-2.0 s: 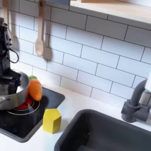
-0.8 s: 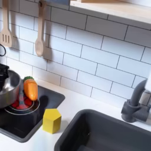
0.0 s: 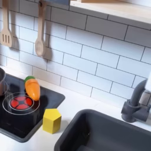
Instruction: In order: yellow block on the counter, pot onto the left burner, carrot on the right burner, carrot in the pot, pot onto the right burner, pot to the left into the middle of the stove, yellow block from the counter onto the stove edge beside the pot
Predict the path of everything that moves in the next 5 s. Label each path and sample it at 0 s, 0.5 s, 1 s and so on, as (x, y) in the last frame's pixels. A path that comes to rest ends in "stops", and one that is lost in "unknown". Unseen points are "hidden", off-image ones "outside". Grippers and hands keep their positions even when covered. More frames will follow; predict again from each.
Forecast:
gripper: outside outside outside outside (2, 69) (14, 78) (24, 80) (34, 82) (34, 87) (34, 88) (32, 88)

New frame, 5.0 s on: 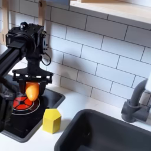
orange toy carrot: (32, 89) (32, 87) (29, 83) (23, 84) (16, 94) (15, 103) (19, 107) (20, 107) (20, 106) (20, 106) (17, 105)
gripper: (32, 88) (31, 89) (30, 81) (23, 82) (15, 91) (15, 103) (19, 107) (19, 107) (19, 108) (22, 96) (23, 88)

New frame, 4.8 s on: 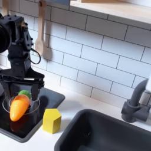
orange toy carrot: (20, 105) (14, 104) (18, 105) (19, 106) (18, 105) (20, 106) (21, 106) (21, 106) (20, 106) (19, 106) (18, 105)
gripper: (23, 92) (22, 78) (14, 81) (0, 94) outside outside outside outside outside (7, 81) (16, 60)

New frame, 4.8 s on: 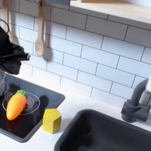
orange toy carrot: (17, 105) (19, 105) (20, 106) (19, 105) (18, 105) (20, 106) (19, 105) stops
gripper: (13, 67) (19, 47) (16, 33) (5, 18) (9, 7) (19, 2) outside outside outside outside outside

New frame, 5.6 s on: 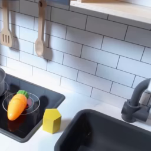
gripper: outside (15, 10) (17, 50) (20, 84) (16, 96) (16, 93) (14, 92) (11, 94) (9, 98) (11, 103) (12, 109)

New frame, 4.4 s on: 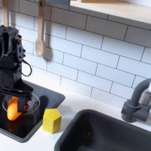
orange toy carrot: (17, 105) (16, 106) (14, 106) (14, 104) (19, 97) (15, 84) (7, 73) hidden hidden hidden hidden
gripper: (11, 103) (12, 109) (13, 106) (14, 104) (20, 98) (21, 80) (8, 73) outside outside outside outside

